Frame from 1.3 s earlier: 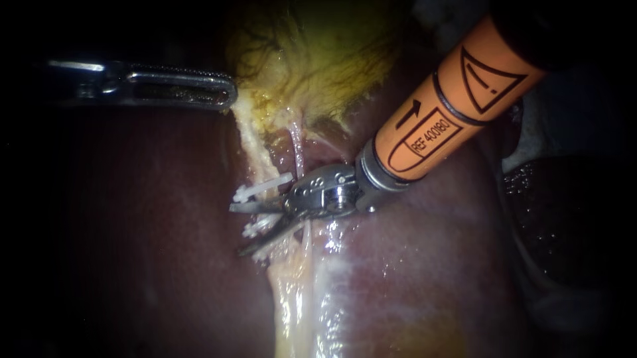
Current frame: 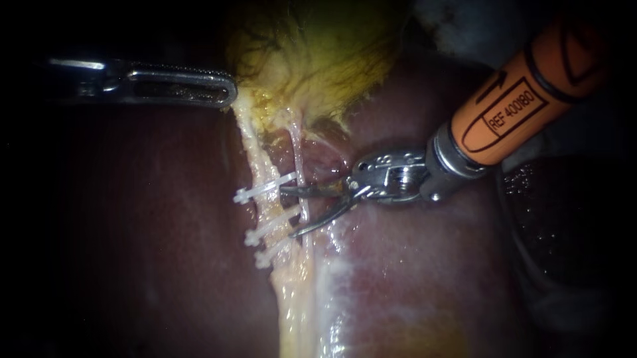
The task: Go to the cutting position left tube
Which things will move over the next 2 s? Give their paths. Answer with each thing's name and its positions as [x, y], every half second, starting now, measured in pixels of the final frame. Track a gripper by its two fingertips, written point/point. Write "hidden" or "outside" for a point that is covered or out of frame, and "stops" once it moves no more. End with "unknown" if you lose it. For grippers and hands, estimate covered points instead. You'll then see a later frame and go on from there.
right gripper: [281, 190]/[289, 236] [282, 193]/[295, 226] [270, 194]/[277, 214] [260, 206]/[254, 226] [253, 215]/[236, 236]

